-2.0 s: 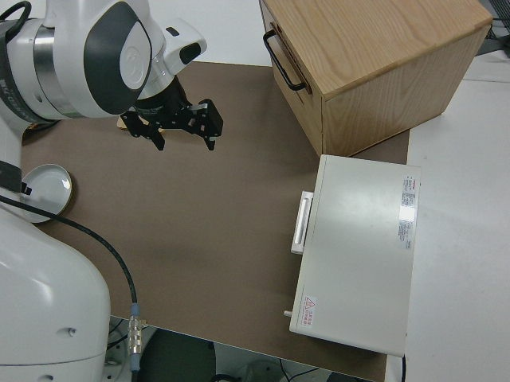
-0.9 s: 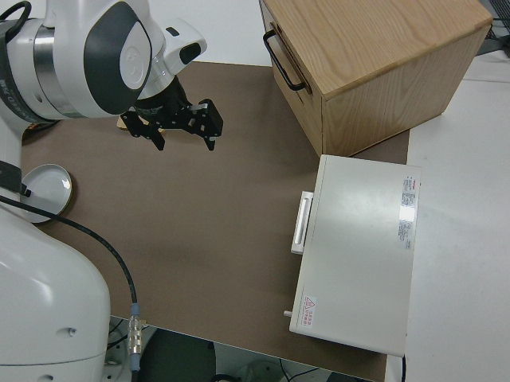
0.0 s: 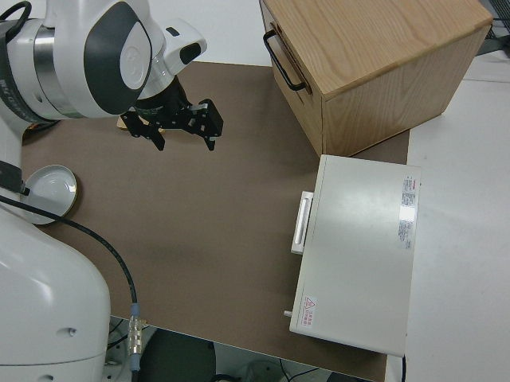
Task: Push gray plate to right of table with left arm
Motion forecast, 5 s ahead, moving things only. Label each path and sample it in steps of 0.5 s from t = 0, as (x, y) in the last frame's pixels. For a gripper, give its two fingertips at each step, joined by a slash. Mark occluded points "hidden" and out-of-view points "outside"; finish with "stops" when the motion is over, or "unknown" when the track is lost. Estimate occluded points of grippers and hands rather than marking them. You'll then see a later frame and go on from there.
gray plate: (49, 195) (64, 197) (79, 200) (94, 202) (109, 203) (125, 201) (141, 200) (159, 202) (170, 207) (181, 213) (191, 217)
left gripper: (29, 192)/(26, 194) (43, 195)/(41, 198) (57, 199)/(55, 201) (71, 202)/(69, 203) (85, 204)/(83, 205) (100, 203)/(98, 204) (116, 203)/(114, 204) (132, 206)/(130, 207) (143, 211)/(141, 213) (155, 217)/(152, 218) (165, 221)/(161, 223)

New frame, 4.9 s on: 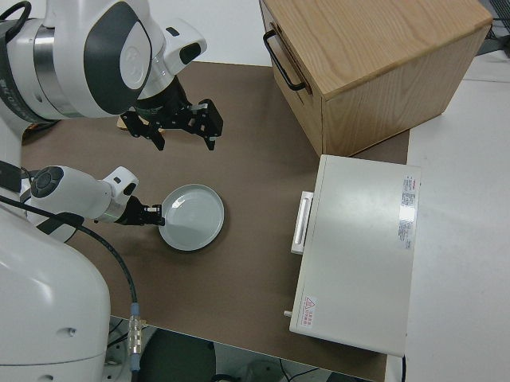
left gripper: (164, 221)/(162, 223) (169, 217)/(158, 221) (173, 212)/(155, 220) (160, 206)/(142, 212) (145, 199)/(127, 204) (128, 192)/(112, 195) (95, 182)/(79, 182) (61, 173)/(47, 169) outside outside outside

